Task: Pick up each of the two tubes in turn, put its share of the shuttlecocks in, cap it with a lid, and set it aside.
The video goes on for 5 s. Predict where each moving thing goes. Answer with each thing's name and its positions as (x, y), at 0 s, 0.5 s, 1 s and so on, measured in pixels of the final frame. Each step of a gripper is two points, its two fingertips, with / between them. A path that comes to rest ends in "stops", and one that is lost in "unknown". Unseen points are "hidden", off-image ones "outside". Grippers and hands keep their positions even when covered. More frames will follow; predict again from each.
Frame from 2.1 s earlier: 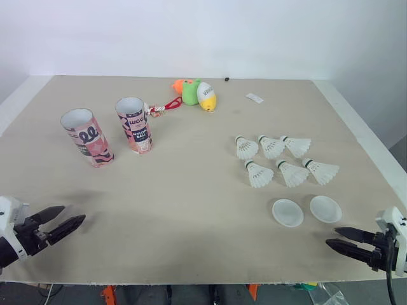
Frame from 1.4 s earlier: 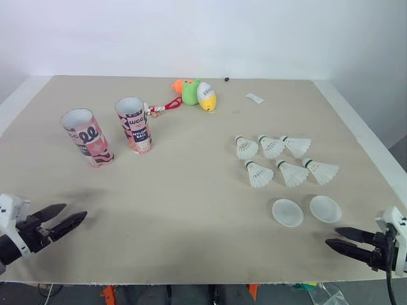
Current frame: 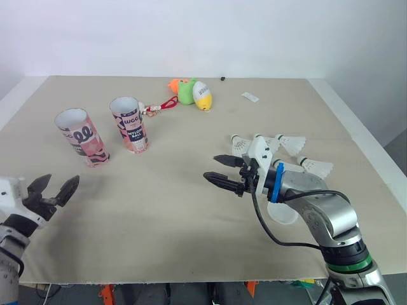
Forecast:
pink patterned tube: (82, 137) (80, 137) (78, 136) (76, 135) (86, 150) (106, 171) (131, 182) (133, 182) (133, 182) (134, 182) (136, 181)
white shuttlecock: hidden hidden hidden hidden hidden (251, 171) (251, 171) (253, 172) (249, 169) (223, 154) (177, 150)
left gripper: (51, 174)/(79, 175) (66, 161)/(91, 164) (78, 150)/(103, 154) (78, 144)/(104, 152) (89, 160)/(107, 173) (105, 180)/(113, 197) (115, 187)/(120, 205) (118, 188)/(123, 206) (118, 188)/(123, 207) (118, 188)/(124, 206) (121, 188)/(127, 205)
right gripper: (213, 158)/(203, 174) (212, 155)/(201, 171) (214, 154)/(201, 170) (215, 153)/(202, 169) (220, 166)/(209, 186) (229, 182)/(219, 201) (245, 185)/(228, 195) (249, 177)/(233, 184) (250, 172)/(242, 176) (226, 160)/(220, 165) (183, 158)/(181, 163)

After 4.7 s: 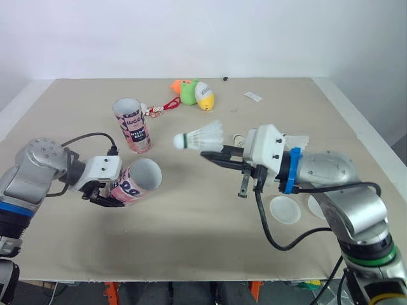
pink patterned tube: (135, 182) (137, 180) (144, 180) (147, 182) (147, 182) (146, 182) (146, 182) (147, 182) (149, 182) (150, 182) (154, 182)
pink tube with navy label: (132, 126) (133, 125) (136, 125) (136, 125) (135, 125) (135, 125) (134, 125) (136, 125) (138, 125) (141, 125) (145, 125)
white shuttlecock: (200, 138) (161, 159) hidden hidden hidden hidden hidden hidden hidden hidden hidden
white shuttlecock: (244, 146) hidden hidden (245, 146) (238, 140) (230, 134) (221, 128) hidden hidden hidden hidden
round white plastic lid: (285, 210) (286, 210) (289, 212) (288, 211) hidden hidden hidden hidden hidden (294, 213) (298, 215)
left gripper: (120, 188)/(125, 205) (122, 188)/(128, 205) (127, 187)/(133, 205) (129, 188)/(135, 207) (129, 189)/(135, 208) (129, 189)/(135, 208) (129, 189)/(135, 208) (131, 189)/(137, 208) (133, 189)/(139, 208) (135, 189)/(141, 207) (138, 188)/(144, 207)
right gripper: (203, 149)/(200, 154) (170, 164)/(168, 170) (186, 141)/(189, 161) (238, 149)/(224, 162) (241, 147)/(227, 156) (231, 140)/(221, 147) (221, 132)/(216, 137) (225, 136)/(219, 149) (229, 140)/(222, 160) (233, 144)/(225, 172) (269, 163)/(254, 180)

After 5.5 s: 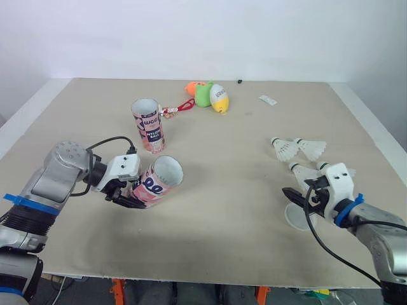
pink patterned tube: (157, 182) (156, 183) (157, 182) (153, 181) (149, 180) (151, 180) (154, 180) (154, 180) (157, 179) (160, 177) (180, 174)
white shuttlecock: (305, 175) (298, 172) (215, 156) (179, 163) (169, 165) (166, 167) (163, 170) hidden hidden (167, 166) (183, 164)
left gripper: (141, 188)/(147, 207) (139, 189)/(146, 208) (140, 188)/(147, 207) (138, 189)/(144, 207) (135, 188)/(142, 207) (137, 188)/(143, 207) (139, 188)/(146, 207) (140, 188)/(146, 207) (144, 187)/(150, 205) (149, 185)/(156, 203) (175, 184)/(181, 203)
right gripper: (305, 181)/(282, 189) (298, 175)/(291, 179) (217, 165)/(213, 169) (185, 169)/(183, 174) (177, 161)/(186, 195) (171, 159)/(178, 186) (164, 160)/(166, 168) (155, 171)/(156, 175) (170, 160)/(171, 164) (191, 141)/(191, 146) (243, 150)/(243, 155)

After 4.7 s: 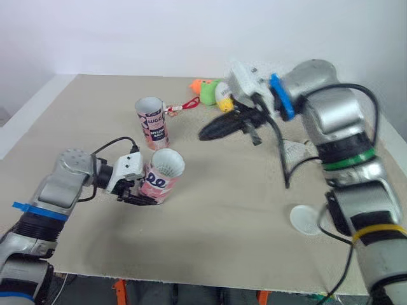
pink patterned tube: (162, 176) (193, 173) (209, 188) (210, 188) (211, 189) (212, 188) (212, 187) (212, 186) (213, 187) (207, 186) (207, 186)
pink tube with navy label: (153, 124) (151, 122) (148, 123) (147, 124) (147, 125) (146, 126) (145, 125) (144, 125) (144, 125) (139, 126) (139, 126)
white shuttlecock: (167, 166) (194, 163) (209, 178) (211, 178) (213, 178) (214, 178) hidden hidden hidden hidden hidden
round white plastic lid: (307, 220) (309, 220) (304, 216) (290, 203) (276, 190) (260, 180) (239, 175) (219, 170) (217, 170) (210, 170) (209, 169)
left gripper: (151, 185)/(158, 203) (191, 184)/(197, 203) (209, 196)/(214, 217) (209, 196)/(214, 217) (210, 196)/(214, 217) (210, 196)/(214, 217) (210, 195)/(214, 216) (210, 195)/(213, 216) (210, 195)/(212, 216) (205, 194)/(208, 214) (205, 194)/(209, 214)
right gripper: (199, 134)/(199, 139) (272, 160)/(272, 166) (296, 185)/(300, 205) (284, 177)/(286, 191) (272, 169)/(273, 177) (255, 163)/(255, 168) (230, 160)/(231, 164) (205, 156)/(207, 160) (202, 159)/(205, 163) (184, 149)/(198, 170) (198, 159)/(202, 168)

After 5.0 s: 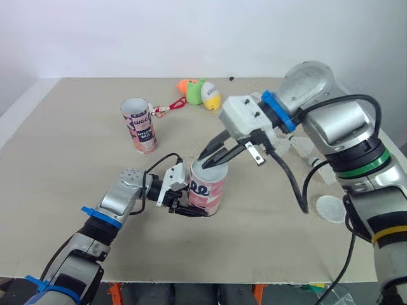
pink patterned tube: (207, 186) (207, 186) (207, 185) (208, 183) (202, 181) (195, 184) (189, 184) (224, 159) (319, 110) (366, 100) (367, 121)
pink tube with navy label: (139, 126) (139, 126) (139, 125) (139, 124) (138, 123) (138, 122) (135, 122) (132, 122) (131, 122) (129, 123) (127, 123)
round white plastic lid: (209, 169) (209, 169) (209, 170) (209, 167) (203, 165) (196, 169) (189, 169) (229, 142) (332, 86) (383, 75) (385, 98)
left gripper: (205, 194)/(209, 214) (205, 194)/(208, 214) (205, 193)/(209, 215) (201, 187)/(204, 215) (185, 180)/(188, 211) (171, 167)/(172, 203) (162, 163)/(162, 201) (161, 168)/(161, 204) (179, 152)/(179, 188) (195, 139)/(197, 175) (203, 136)/(208, 170)
right gripper: (198, 159)/(202, 168) (203, 169)/(206, 173) (210, 161)/(213, 166) (251, 163)/(257, 182) (244, 174)/(250, 208) (210, 183)/(209, 213) (190, 185)/(183, 210) (219, 165)/(210, 183) (307, 119)/(295, 130) (351, 108)/(336, 116) (351, 129)/(334, 136)

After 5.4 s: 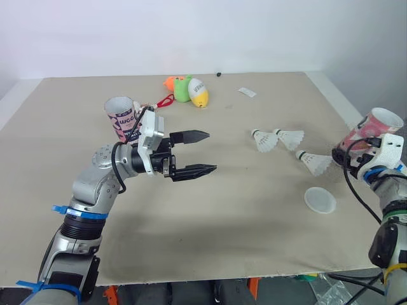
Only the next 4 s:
round white plastic lid: (387, 118) (386, 117) (386, 117) (390, 119) (393, 121) stops
left gripper: (210, 135)/(217, 166) (204, 135)/(212, 165) (188, 143)/(198, 168) (138, 164)/(157, 174) (111, 168)/(135, 170) (119, 148)/(141, 153) (120, 136)/(143, 142) (124, 132)/(146, 136) (123, 132)/(144, 138)
right gripper: (351, 146)/(333, 151) (371, 158)/(349, 157) (366, 162)/(342, 161) (293, 148)/(274, 156) (248, 139)/(231, 153) (245, 135)/(226, 149) (245, 134)/(225, 148) (245, 132)/(225, 147) (245, 133)/(227, 151)

